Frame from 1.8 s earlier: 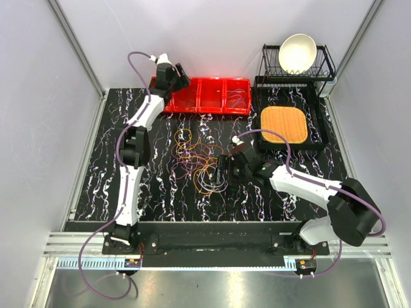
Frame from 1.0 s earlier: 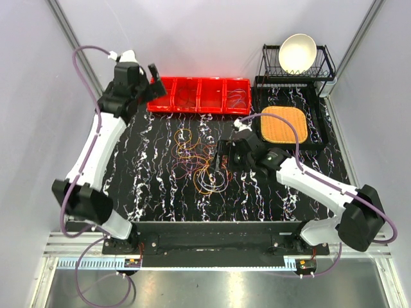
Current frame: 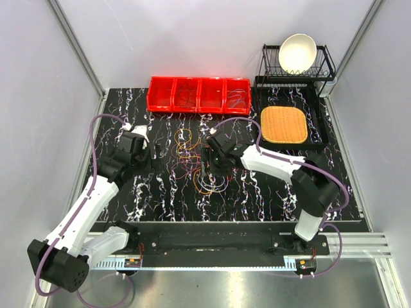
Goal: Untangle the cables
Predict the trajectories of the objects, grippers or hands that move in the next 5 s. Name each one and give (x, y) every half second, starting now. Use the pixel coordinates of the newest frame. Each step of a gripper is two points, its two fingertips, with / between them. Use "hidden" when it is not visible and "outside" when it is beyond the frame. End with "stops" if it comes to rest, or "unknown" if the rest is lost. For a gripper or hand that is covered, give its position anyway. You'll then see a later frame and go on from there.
robot's left gripper: (139, 167)/(162, 166) (139, 167)/(162, 166) (139, 167)/(162, 166) (140, 167)/(162, 166) (140, 167)/(162, 166) (140, 167)/(163, 167) (150, 169)/(172, 170) (182, 163)/(199, 166) (191, 166)/(201, 168) stops
robot's right gripper: (202, 175)/(217, 175) (192, 167)/(207, 171) (189, 167)/(203, 172) (189, 166)/(200, 172) (193, 169)/(197, 171) (197, 170)/(197, 170) (206, 158)/(207, 159) (225, 167)/(232, 169) (229, 167)/(237, 170) stops

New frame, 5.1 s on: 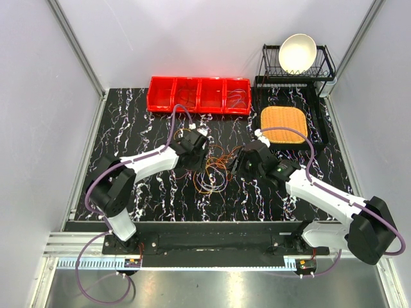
yellow cable: (195, 162) (198, 161) (203, 134) (185, 158) (189, 166) (188, 165) (187, 164) (187, 163) (185, 156) (156, 138) (162, 150)
orange cable: (220, 160) (220, 160) (227, 161) (224, 159) (225, 163) (225, 163) (225, 163) (228, 163) stops
white cable: (211, 179) (211, 179) (209, 153) (211, 170) (211, 176) (211, 176) (211, 176) (211, 177) (211, 178) (211, 178) (205, 178)
robot's left gripper: (192, 166)/(202, 169) (197, 170)/(198, 171) (203, 126)/(203, 126) (171, 131)/(171, 131) (178, 145)/(178, 145) (178, 143)/(178, 143) (178, 141)/(178, 141) (179, 141)/(179, 141) (170, 129)/(170, 129) (114, 105)/(114, 105) (136, 119)/(136, 119)
robot's right gripper: (228, 169)/(236, 171) (228, 169)/(236, 172) (229, 167)/(236, 170) (228, 161)/(235, 163) (208, 170)/(217, 169) (196, 178)/(204, 175) (192, 180)/(199, 177) (187, 176)/(192, 174) (194, 178)/(194, 178) (205, 178)/(205, 178) (206, 170)/(217, 169)

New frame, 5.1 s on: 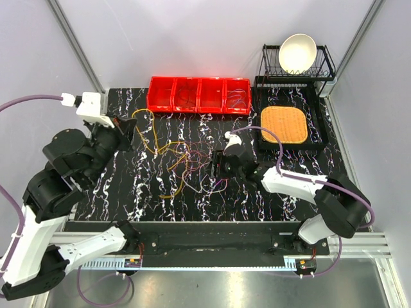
yellow cable: (163, 151) (158, 150) (158, 147) (164, 145) (171, 136) (187, 149) (188, 134) (186, 139) (184, 144) (182, 147) (186, 150)
white cable: (204, 178) (207, 180) (204, 178) (209, 179) (232, 170) (225, 189) (221, 205) (223, 204) stops
robot's left gripper: (135, 118)/(135, 118) (127, 112)/(127, 112) (132, 111)/(132, 111) (132, 109)/(132, 109) (133, 115)/(133, 115) (167, 126)/(167, 126) (178, 95)/(178, 95) (161, 107)/(161, 107) (167, 115)/(167, 115) (171, 117)/(171, 117) (174, 117)/(174, 117)
robot's right gripper: (206, 170)/(217, 169) (194, 177)/(203, 174) (189, 189)/(196, 187) (195, 191)/(195, 191) (224, 156)/(224, 156) (213, 176)/(213, 176) (206, 184)/(206, 184) (214, 161)/(229, 160) (201, 170)/(214, 162) (189, 164)/(202, 154) (183, 161)/(194, 150)

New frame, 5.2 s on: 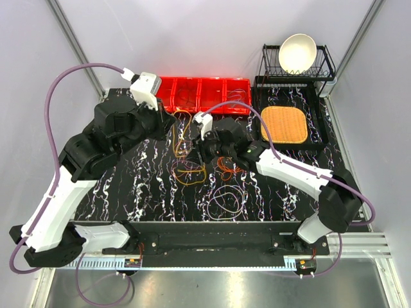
yellow cable: (187, 151) (188, 150) (196, 129) (200, 97) (202, 86) (209, 85) (213, 86) (215, 85) (212, 86) (210, 84) (209, 87)
robot's left gripper: (175, 118)/(175, 118) (172, 128)/(172, 128) (143, 162)/(168, 165) (136, 173)/(161, 174) (132, 171)/(156, 171) (132, 170)/(157, 169) stops
robot's right gripper: (186, 158)/(189, 155) (189, 153)/(189, 153) (202, 117)/(202, 117) (204, 91)/(204, 91) (209, 77)/(209, 77) (218, 75)/(218, 75) (225, 80)/(225, 80) (230, 78)/(230, 78) (226, 81)/(226, 81) (220, 79)/(220, 79) (221, 80)/(221, 80)

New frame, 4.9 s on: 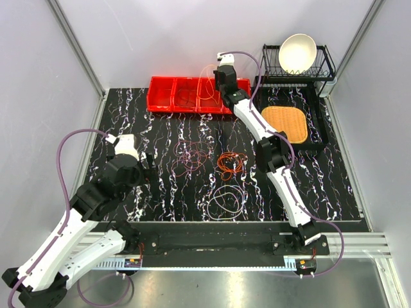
yellow cable: (209, 85) (208, 92) (211, 98) stops
pink cable: (191, 158) (191, 158) (191, 158) (191, 158) (191, 158) (191, 158) (191, 158) (191, 158) (189, 141) (186, 112) (163, 147)
robot's left gripper: (132, 169)/(157, 167) (132, 169)/(156, 167) (131, 169)/(156, 167) (132, 169)/(156, 167) (151, 173)/(173, 170) (180, 156)/(198, 152) (191, 154)/(205, 151) (193, 153)/(204, 150) (199, 149)/(199, 149) (168, 96)/(169, 96) (149, 124)/(149, 124)
robot's right gripper: (220, 80)/(220, 80) (221, 86)/(221, 86) (215, 81)/(229, 80) (222, 82)/(240, 84) (231, 134)/(247, 139) (232, 156)/(247, 160) (233, 161)/(248, 165) (232, 163)/(247, 167) (232, 164)/(247, 168) (231, 164)/(246, 168) (227, 167)/(242, 171)

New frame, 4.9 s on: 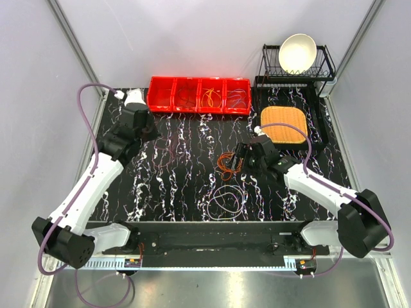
pink cable: (162, 148) (164, 145) (168, 151) (171, 156) (171, 157) (171, 157) (171, 158) (171, 155) (171, 146) (170, 134) (164, 89)
robot's left gripper: (154, 127)/(154, 127) (149, 116)/(149, 116) (175, 141)/(175, 141) (175, 154)/(175, 154) (176, 154)/(178, 154) (176, 155)/(179, 155) (173, 159)/(179, 158) (166, 160)/(181, 157) (177, 163)/(177, 163) (173, 117)/(173, 117) (155, 73)/(155, 73)
robot's right gripper: (228, 166)/(243, 170) (226, 167)/(241, 170) (225, 168)/(240, 171) (224, 171)/(239, 174) (223, 171)/(238, 174) (223, 171)/(238, 175) (223, 171)/(238, 174) (223, 171)/(238, 174) (223, 171)/(238, 174) (223, 172)/(238, 175) (219, 171)/(233, 174)

